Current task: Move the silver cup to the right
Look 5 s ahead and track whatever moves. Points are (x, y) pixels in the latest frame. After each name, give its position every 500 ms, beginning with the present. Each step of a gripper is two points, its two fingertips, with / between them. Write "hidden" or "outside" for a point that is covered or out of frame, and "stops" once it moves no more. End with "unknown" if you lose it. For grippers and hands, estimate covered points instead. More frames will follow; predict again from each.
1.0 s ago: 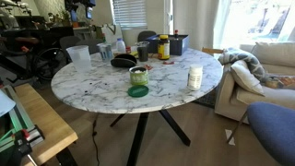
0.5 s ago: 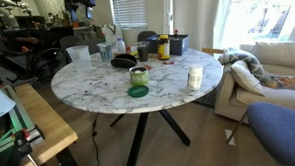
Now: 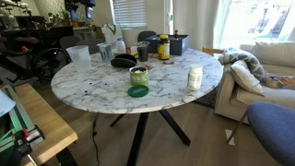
silver cup: (105, 52) (105, 52) (105, 52) (105, 52) (105, 52) (105, 52) (105, 52) (105, 52) (106, 52) (108, 53) (104, 46)
gripper: (89, 19)/(75, 22) (88, 20)/(75, 22) (91, 21)/(83, 21) (92, 21)/(84, 21) (97, 28)/(89, 27) (102, 37)/(95, 35) (102, 40)/(96, 37) (105, 45)/(100, 41) (107, 50)/(104, 46) (110, 50)/(109, 50) (107, 48)/(107, 48)

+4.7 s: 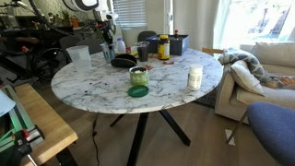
silver cup: (108, 53) (100, 40) (106, 24) (119, 21) (129, 32) (146, 40) (163, 51) (165, 69) (164, 76) (164, 79) (163, 79)
gripper: (111, 49)/(110, 49) (99, 41)/(99, 41) (109, 14)/(109, 14) (118, 9)/(118, 9) (126, 31)/(127, 31) (145, 25)/(145, 25) (155, 49)/(156, 48) (159, 65)/(160, 64) (158, 71)/(159, 70) (159, 74)/(159, 73) (156, 73)/(163, 66)

